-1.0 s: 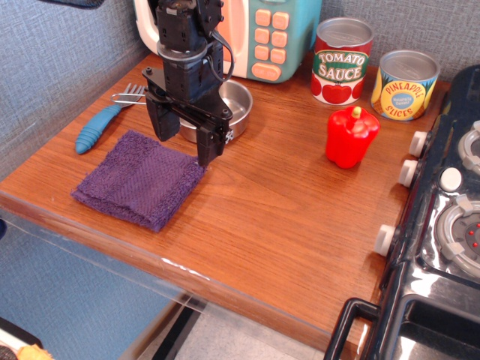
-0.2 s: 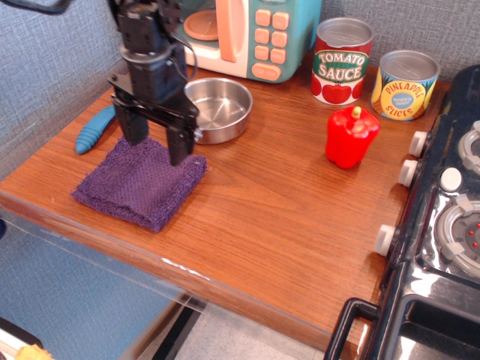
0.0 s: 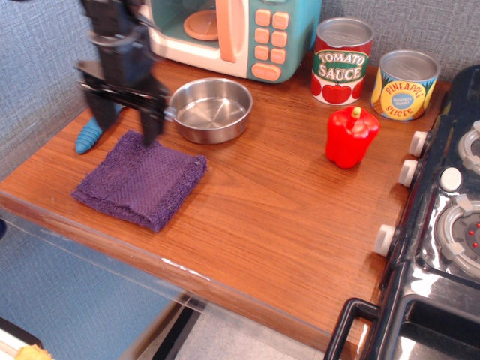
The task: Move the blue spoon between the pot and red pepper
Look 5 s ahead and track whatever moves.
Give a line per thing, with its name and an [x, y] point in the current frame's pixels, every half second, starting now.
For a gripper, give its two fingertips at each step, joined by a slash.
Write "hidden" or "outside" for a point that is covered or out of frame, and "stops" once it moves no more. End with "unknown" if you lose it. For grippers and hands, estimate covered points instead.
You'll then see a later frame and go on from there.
blue-handled fork (spoon): [107, 119] [107, 119] [107, 119] [101, 115] [96, 111] [131, 103] [192, 91] [277, 123] [275, 148] [275, 143] [275, 143]
black robot gripper: [107, 126]/[149, 143] [71, 126]/[116, 137] [66, 131]/[110, 139] [67, 127]/[103, 133] [68, 122]/[96, 127] [107, 112]/[133, 118] [171, 98]/[199, 108] [256, 136]/[284, 147] [254, 166]/[281, 175] [248, 156]/[283, 167] [244, 132]/[293, 150]

